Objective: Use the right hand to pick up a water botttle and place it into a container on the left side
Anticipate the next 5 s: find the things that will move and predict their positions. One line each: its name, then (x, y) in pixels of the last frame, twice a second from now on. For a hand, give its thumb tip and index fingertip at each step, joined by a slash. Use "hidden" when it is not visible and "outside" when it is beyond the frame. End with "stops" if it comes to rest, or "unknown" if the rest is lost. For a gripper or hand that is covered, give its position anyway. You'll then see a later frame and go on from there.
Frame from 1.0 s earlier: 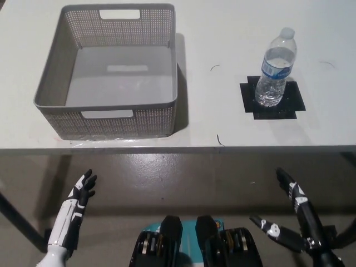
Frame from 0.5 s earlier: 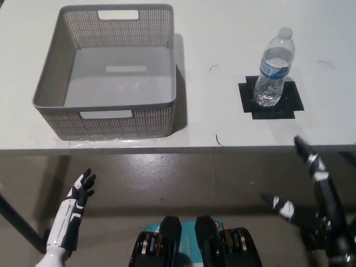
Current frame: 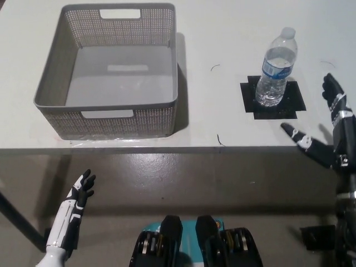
clear water bottle with blue label: (276, 70) (276, 70) (276, 70) (276, 70) (276, 70) (270, 67) (255, 70) (256, 66) (245, 32) (210, 0) (165, 6)
left robot hand: (82, 179)/(90, 170) (82, 178)/(90, 169) (82, 178)/(90, 169) (83, 179)/(91, 169) (84, 180)/(92, 171) (86, 182)/(94, 173) (87, 184)/(95, 175) (86, 189)/(94, 181) (86, 191)/(94, 183) (86, 192)/(95, 184) (89, 190)/(98, 181)
right robot hand: (281, 125)/(329, 74) (282, 100)/(321, 67) (274, 93)/(308, 68) (267, 86)/(300, 66) (261, 80)/(295, 63) (251, 46)/(278, 33) (255, 17)/(255, 8) (257, 15)/(257, 5) outside outside outside

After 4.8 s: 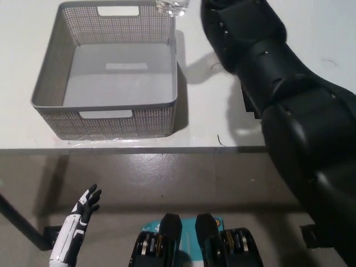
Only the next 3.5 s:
clear water bottle with blue label: (176, 1) (150, 13) (157, 56) (134, 80) (127, 85) stops
left robot hand: (87, 192)/(96, 184) (92, 186)/(101, 177) (103, 173)/(112, 165) (112, 166)/(122, 158) (115, 166)/(125, 159) (117, 170)/(127, 162) (111, 187)/(121, 180) (106, 189)/(115, 182)
right robot hand: outside outside (155, 5)/(157, 0) (159, 7)/(185, 0) outside (239, 37)/(276, 0) (253, 161)/(288, 121) (262, 201)/(294, 160)

